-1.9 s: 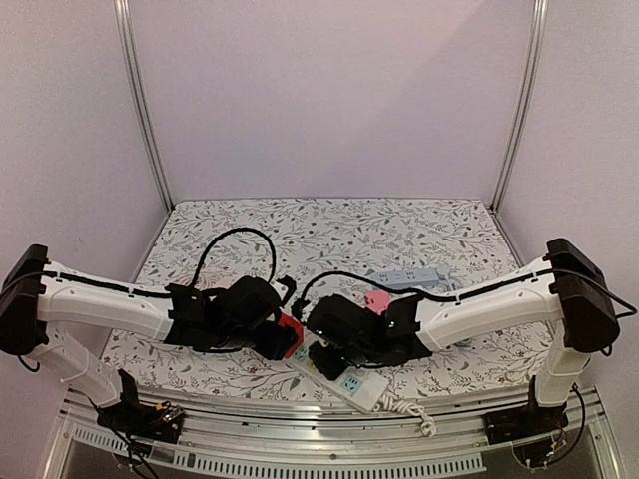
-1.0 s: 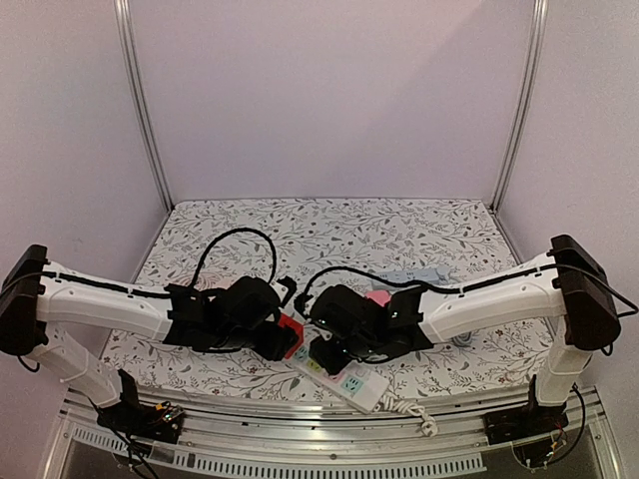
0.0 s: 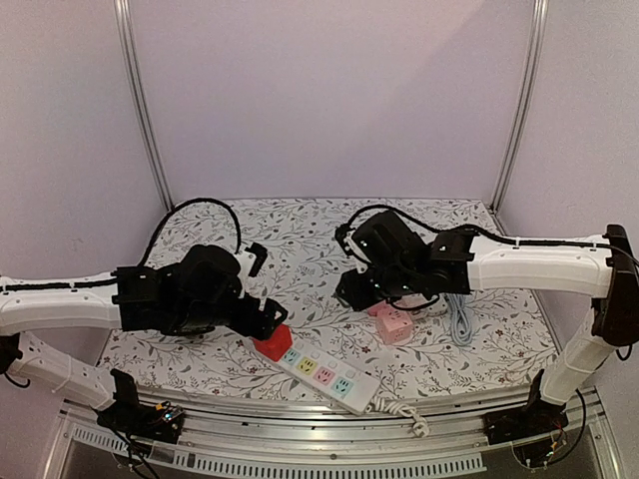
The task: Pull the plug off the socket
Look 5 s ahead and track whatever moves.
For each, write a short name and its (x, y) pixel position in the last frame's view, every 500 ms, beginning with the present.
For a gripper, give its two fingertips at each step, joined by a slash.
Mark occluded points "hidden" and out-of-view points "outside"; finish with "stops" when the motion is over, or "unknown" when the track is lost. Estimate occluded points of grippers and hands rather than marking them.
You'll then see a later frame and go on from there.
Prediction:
white power strip with coloured sockets: (316, 367) (316, 367) (316, 367) (316, 367) (316, 367) (316, 367) (315, 362) (314, 352) (317, 345) (321, 339) (323, 337)
small light green plug: (346, 296) (352, 304) (358, 311) (360, 314) (360, 314) (360, 314) (360, 314) (360, 314) (359, 312) (357, 310) hidden
robot's left gripper: (250, 299)/(285, 314) (237, 296)/(272, 299) (244, 319)/(278, 322) (247, 323)/(280, 322) (249, 325)/(281, 322) (246, 330)/(278, 326) (251, 330)/(281, 326) (256, 333)/(285, 329) (264, 339)/(293, 334) (259, 329)/(288, 325) (222, 329)/(251, 320)
robot's right gripper: (339, 292)/(349, 288) (353, 299)/(362, 298) (352, 307)/(369, 306) (358, 304)/(382, 302) (365, 382)/(390, 373) (345, 415)/(374, 406) (349, 421)/(381, 410) (357, 377)/(391, 369) (357, 356)/(390, 351) (364, 340)/(399, 334) (313, 322)/(356, 316)

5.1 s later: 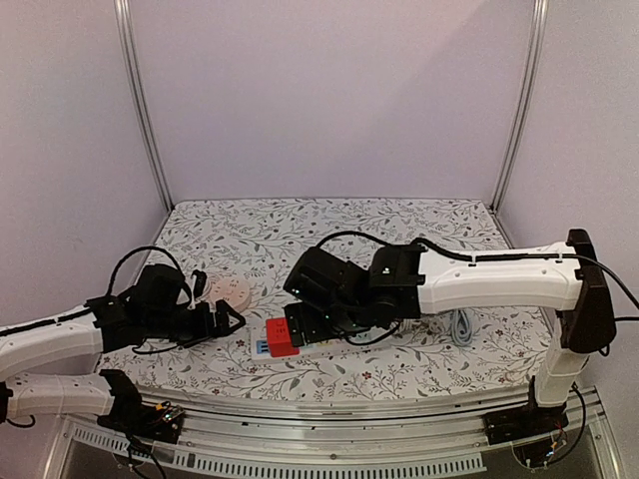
white power strip with coloured sockets: (323, 337) (323, 337) (323, 337) (323, 337) (321, 332) (317, 319) (314, 315) stops
red cube plug: (282, 336) (282, 336) (282, 336) hidden hidden (286, 306) (284, 307) (284, 307) (284, 307) (283, 307) hidden
robot's left gripper: (215, 331)/(244, 321) (212, 343)/(240, 334) (214, 344)/(240, 336) (216, 344)/(242, 336) (227, 341)/(248, 331) (240, 334)/(255, 320) (252, 330)/(260, 318) (256, 325)/(259, 319) stops
robot's right gripper: (291, 329)/(335, 321) (266, 341)/(310, 331) (264, 342)/(302, 331) (271, 342)/(298, 335) (278, 332)/(305, 328) (273, 312)/(300, 311) (271, 311)/(297, 310) (271, 314)/(298, 312) (271, 312)/(298, 310) (272, 308)/(298, 310) (267, 313)/(295, 311)

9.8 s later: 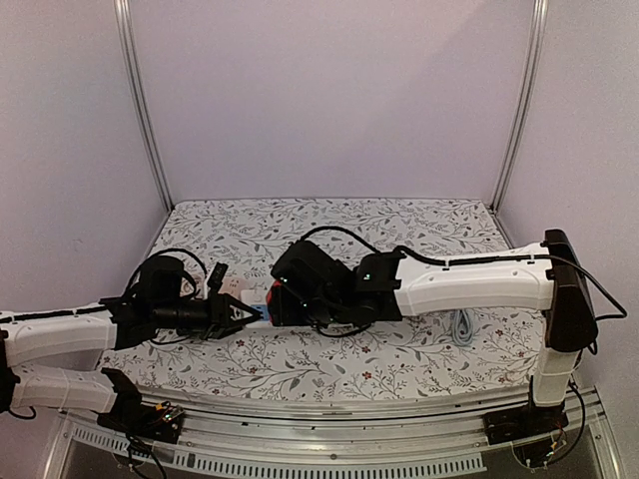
white power strip with coloured sockets: (312, 310) (309, 310) (295, 297) (280, 271) (268, 240) (262, 230) (262, 240) (262, 248) (262, 256) (262, 263) (262, 268)
red cube plug: (283, 301) (283, 295) (338, 272) (382, 263) (388, 277) (392, 289) (394, 297) (395, 309) (397, 320) (398, 328) (398, 328)
dark green cube adapter: (189, 321) (189, 321) (189, 321) (189, 321) (189, 321) (189, 321) (189, 321) (189, 321) (189, 321) (183, 324) (166, 331)
robot's left gripper: (252, 320)/(258, 316) (252, 321)/(258, 316) (239, 317)/(243, 310) (222, 278)/(226, 270) (216, 237)/(220, 228) (223, 242)/(228, 233) (227, 248)/(232, 240) (228, 259)/(233, 251) (227, 266)/(231, 259) (220, 295)/(231, 282) (200, 304)/(225, 283)
robot's right gripper: (270, 307)/(298, 307) (256, 294)/(285, 292) (319, 266)/(348, 264) (378, 271)/(404, 272) (384, 279)/(409, 281) (382, 295)/(406, 297) (381, 297)/(404, 300) (380, 298)/(402, 301) (374, 294)/(405, 299) (373, 285)/(406, 290) (379, 271)/(416, 278)

